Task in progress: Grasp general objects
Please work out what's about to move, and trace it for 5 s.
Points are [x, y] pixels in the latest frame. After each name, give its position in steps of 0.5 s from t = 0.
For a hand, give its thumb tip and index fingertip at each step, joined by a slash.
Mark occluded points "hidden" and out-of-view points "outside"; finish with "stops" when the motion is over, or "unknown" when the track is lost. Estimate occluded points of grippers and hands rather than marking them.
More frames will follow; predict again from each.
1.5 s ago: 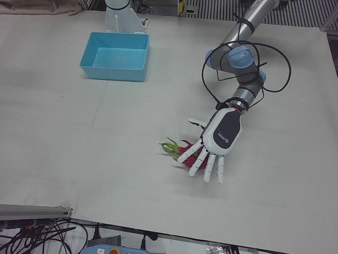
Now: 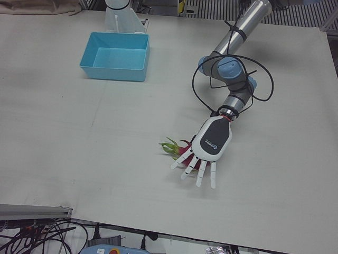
pink dragon fruit with green leaves: [190, 156] [190, 155] [191, 154] [192, 153] [194, 153] [194, 152] [194, 152] [195, 152] [196, 151] [196, 150] [197, 149]
white five-fingered robot hand: [192, 140]/[172, 168] [189, 140]/[172, 168] [186, 141]/[173, 168] [183, 142]/[173, 169] [183, 142]/[172, 167] [182, 141]/[171, 166] [181, 138]/[171, 167] [179, 131]/[168, 164] [179, 127]/[164, 162] [182, 130]/[163, 163] [186, 133]/[166, 163]

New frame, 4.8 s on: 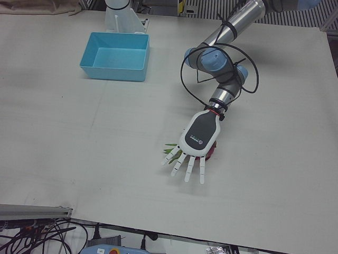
pink dragon fruit with green leaves: [196, 150] [200, 148] [205, 145] [208, 143] [196, 140] [184, 138] [168, 125] [153, 112] [138, 99] [115, 74] [109, 62]
white five-fingered robot hand: [184, 132]/[163, 164] [188, 134]/[171, 161] [193, 137]/[180, 159] [196, 139]/[188, 157] [183, 135]/[175, 153] [170, 131]/[163, 150] [156, 114]/[146, 134] [141, 97]/[128, 117] [126, 80]/[111, 100] [103, 59]/[91, 75] [99, 49]/[87, 63]

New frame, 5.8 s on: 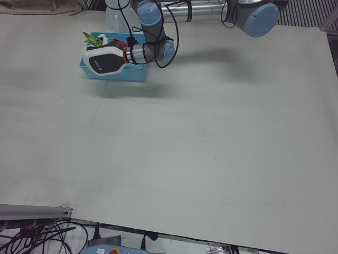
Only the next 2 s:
pink dragon fruit with green leaves: [109, 48] [113, 53] [116, 58] [118, 60] [118, 60]
white five-fingered robot hand: [99, 37]/[88, 50] [106, 29]/[79, 48] [113, 21]/[70, 47] [120, 31]/[68, 65] [125, 53]/[74, 95]

